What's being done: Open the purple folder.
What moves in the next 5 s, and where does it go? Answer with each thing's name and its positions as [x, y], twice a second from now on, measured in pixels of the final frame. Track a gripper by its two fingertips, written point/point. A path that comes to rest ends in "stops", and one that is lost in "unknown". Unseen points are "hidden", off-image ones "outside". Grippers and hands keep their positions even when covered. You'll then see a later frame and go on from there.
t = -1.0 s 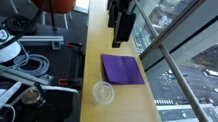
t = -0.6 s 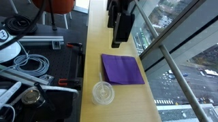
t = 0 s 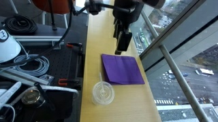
gripper: [117, 54]/[115, 38] [123, 69]/[122, 54] [122, 80]/[121, 65] [118, 89]/[118, 74] [115, 87]/[115, 73] [113, 88]/[113, 73] [114, 86]/[116, 72] [113, 84]/[115, 70] [112, 82]/[113, 72] [112, 76]/[113, 74] [121, 70]/[121, 69]

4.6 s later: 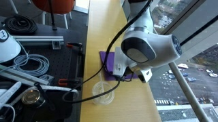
purple folder: [121, 66] [122, 70] [124, 73] [125, 73] [129, 74] [125, 71] [125, 68] [124, 67] [123, 67] [119, 69] [119, 69]
gripper: [113, 74]/[113, 74] [124, 68]/[124, 68] [127, 62]/[127, 62] [129, 56]/[128, 55] [126, 47]/[126, 47] [116, 44]/[116, 44] [115, 40]/[115, 40] [112, 40]/[111, 40] [110, 36]/[108, 34] [122, 25]/[118, 17] [123, 32]/[120, 17]

